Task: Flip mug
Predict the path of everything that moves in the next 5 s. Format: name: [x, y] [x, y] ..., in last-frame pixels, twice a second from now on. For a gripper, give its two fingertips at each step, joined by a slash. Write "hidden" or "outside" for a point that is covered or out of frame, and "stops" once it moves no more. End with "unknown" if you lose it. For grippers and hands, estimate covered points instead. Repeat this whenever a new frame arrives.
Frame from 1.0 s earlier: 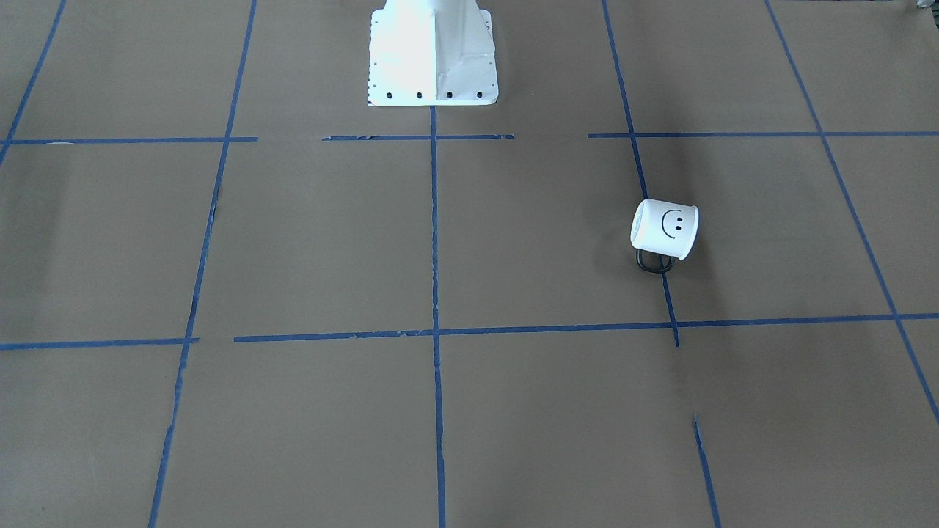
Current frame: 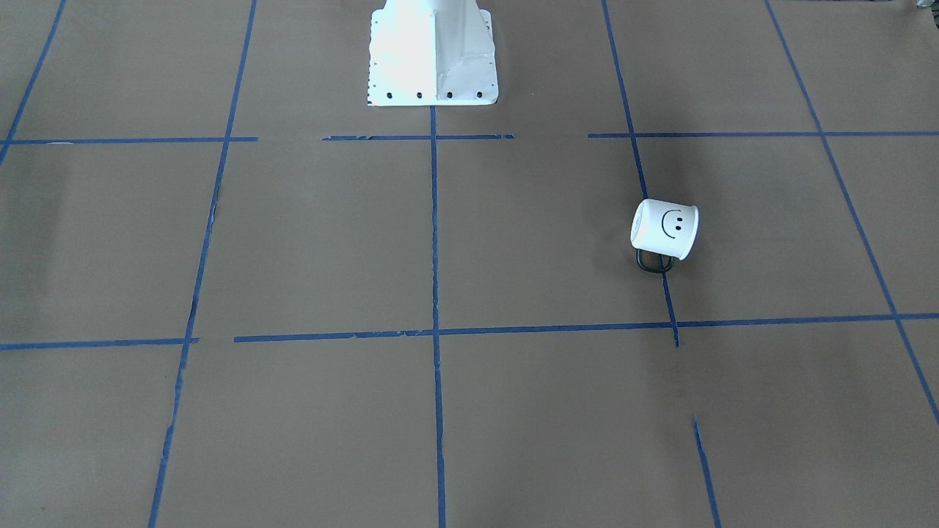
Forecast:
white smiley mug: [663, 233] [663, 233] [663, 233] [663, 233] [663, 233] [663, 233] [663, 233] [640, 226] [607, 216] [554, 223] [495, 234]
robot's left gripper: outside outside/[934, 210] [900, 231]/[847, 219] [839, 208]/[799, 193] [792, 219]/[761, 197] [728, 239]/[703, 211] [678, 233]/[660, 203] [649, 211]/[642, 199] [597, 196]/[597, 195] [550, 198]/[549, 197] [482, 227]/[480, 227]

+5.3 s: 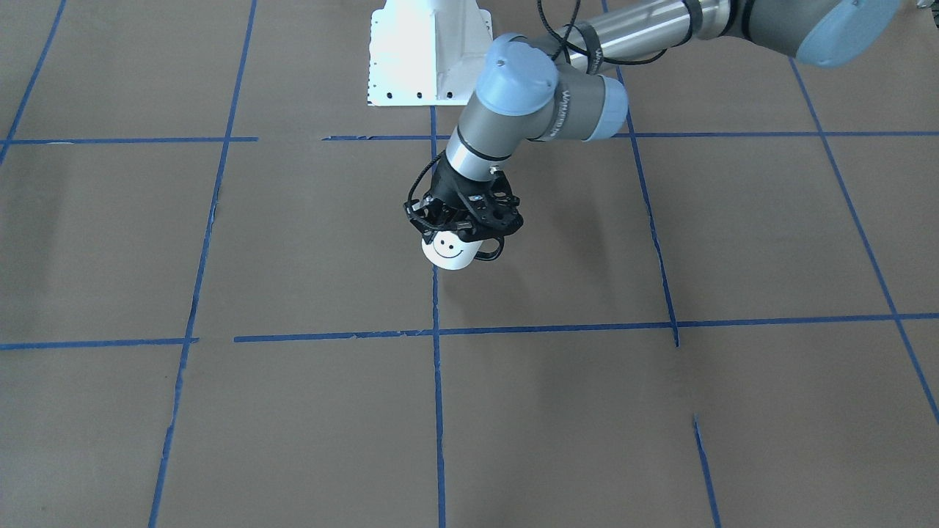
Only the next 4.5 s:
robot's left gripper: [435, 238]/[432, 238] [429, 243]/[426, 243] [446, 224]/[408, 229] [581, 222]/[526, 215] [850, 245]/[787, 231] outside/[928, 209] outside outside stops

